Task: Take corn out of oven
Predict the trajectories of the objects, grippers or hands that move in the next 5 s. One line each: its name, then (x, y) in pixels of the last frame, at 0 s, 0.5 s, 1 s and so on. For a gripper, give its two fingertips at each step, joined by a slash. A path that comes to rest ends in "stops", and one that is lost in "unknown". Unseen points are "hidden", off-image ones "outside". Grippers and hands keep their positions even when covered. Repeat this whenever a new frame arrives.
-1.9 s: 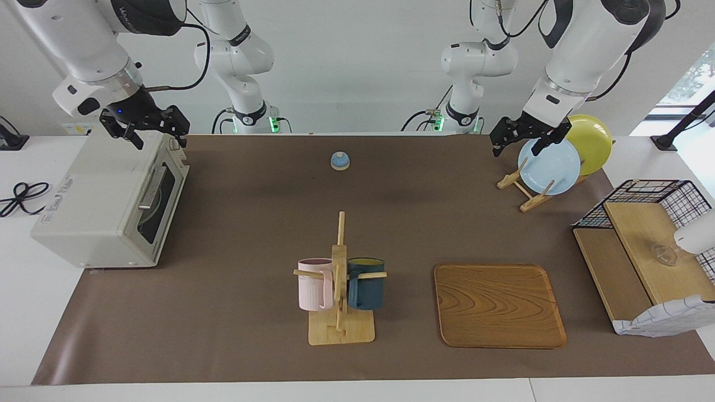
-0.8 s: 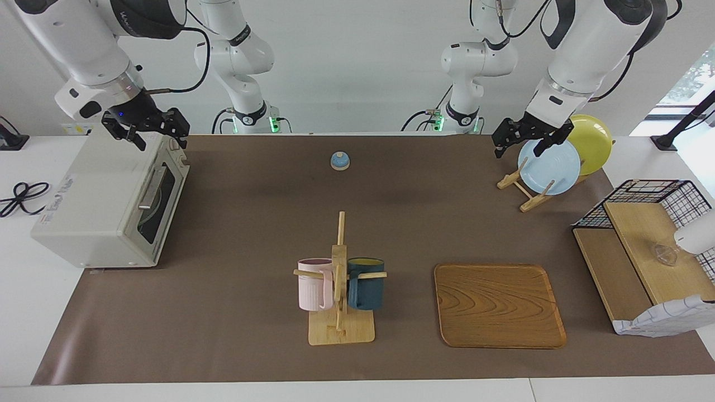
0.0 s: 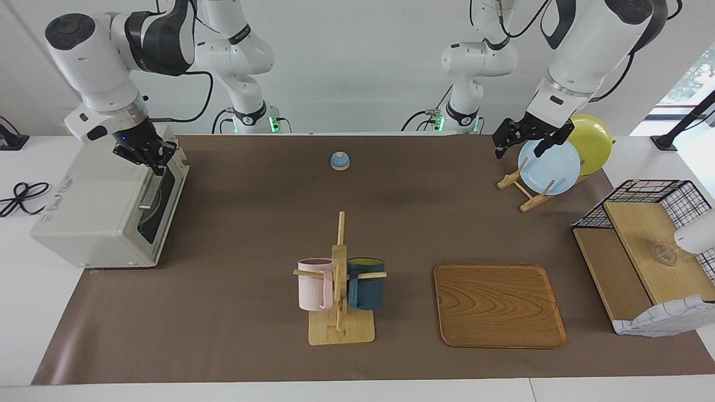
oven door with glass window: (160, 203) (160, 203) (160, 203) (160, 203) (167, 203) (176, 205) (185, 208) (191, 213) (194, 217) stops
pale green plate: hidden hidden hidden hidden (140, 202) (141, 202) (146, 202) (149, 203) (152, 204) stops
yellow corn cob: hidden hidden hidden hidden (133, 203) (135, 203) (141, 203) (146, 203) (149, 203) stops
robot's right gripper: (159, 172)/(160, 172) (152, 178)/(153, 178) (154, 183)/(155, 183) (157, 186)/(157, 186) (177, 191)/(177, 191) (195, 199)/(196, 199) (211, 213)/(212, 213) (217, 219)/(217, 219) (223, 226)/(224, 226) (225, 227)/(226, 227) (230, 225)/(231, 225)

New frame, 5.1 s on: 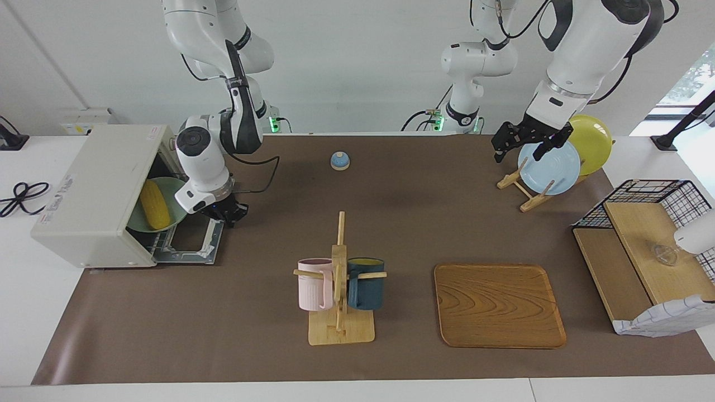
pale green plate: (155, 204) (158, 205) (159, 205) (159, 205) (159, 205) (159, 205) (164, 207) (185, 208) (237, 197) (305, 191) (353, 198)
yellow corn cob: (153, 203) (154, 204) (154, 204) (154, 204) (154, 204) (154, 204) (159, 206) (181, 209) (229, 199) (297, 192) (345, 199)
robot's right gripper: (233, 225)/(233, 225) (220, 210)/(232, 210) (192, 200)/(207, 201) (188, 205)/(201, 205) (183, 205)/(196, 204) (184, 206)/(194, 205) (188, 205)/(189, 205) (218, 196)/(219, 196) (264, 189)/(265, 189) (340, 190)/(341, 190) (388, 194)/(389, 194)

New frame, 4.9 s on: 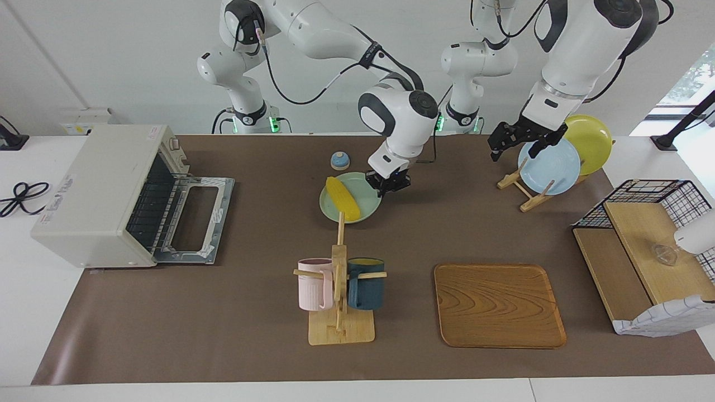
oven door with glass window: (197, 220) (197, 220) (197, 220) (197, 220) (197, 220) (197, 220) (197, 220) (197, 220) (196, 219) (193, 216) (165, 205)
pale green plate: (351, 198) (369, 198) stops
yellow corn cob: (343, 199) (362, 198) (364, 199) (368, 198) (370, 197) (369, 198) (369, 198) (369, 198) (366, 199) (365, 200) (388, 208)
robot's left gripper: (498, 156)/(533, 153) (499, 156)/(533, 153) (499, 157)/(533, 153) (490, 158)/(523, 153) (415, 179)/(445, 171) (371, 208)/(395, 196) (364, 218)/(386, 204) (361, 215)/(382, 200) (365, 214)/(379, 204) (367, 214)/(378, 205) (383, 220)/(397, 213)
robot's right gripper: (385, 195)/(386, 195) (396, 197)/(398, 197) (381, 190)/(402, 190) (306, 201)/(322, 203) (262, 214)/(262, 214) (239, 223)/(240, 223) (233, 223)/(234, 223) (227, 222)/(228, 222) (225, 221)/(226, 221) (208, 205)/(210, 205) (161, 187)/(165, 186)

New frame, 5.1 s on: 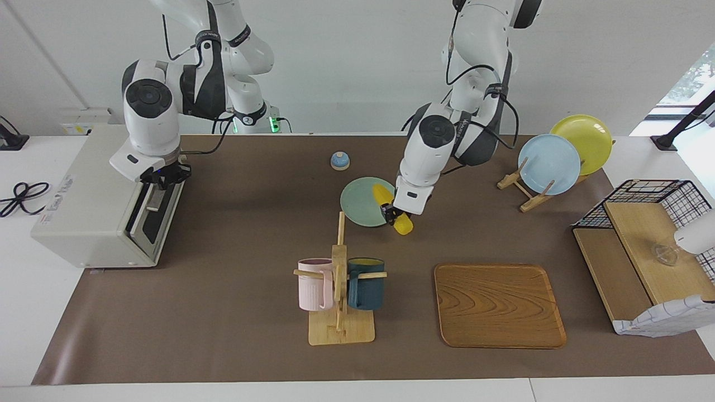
yellow corn cob: (392, 209) (446, 229) (473, 261) (485, 282) (484, 292) (484, 295) stops
robot's left gripper: (391, 222)/(405, 216) (444, 241)/(460, 239) (468, 272)/(485, 272) (483, 293)/(501, 293) (482, 303)/(500, 303) (483, 309)/(500, 309) (482, 309)/(510, 309) (488, 275)/(522, 274) (502, 198)/(537, 197) (506, 147)/(541, 145) (506, 145)/(541, 142)
robot's right gripper: (160, 186)/(165, 186) (152, 175)/(157, 175) (158, 152)/(170, 151) (156, 155)/(179, 154) (154, 160)/(195, 156) (155, 154)/(196, 153) (148, 152)/(189, 151) (145, 152)/(186, 151) stops

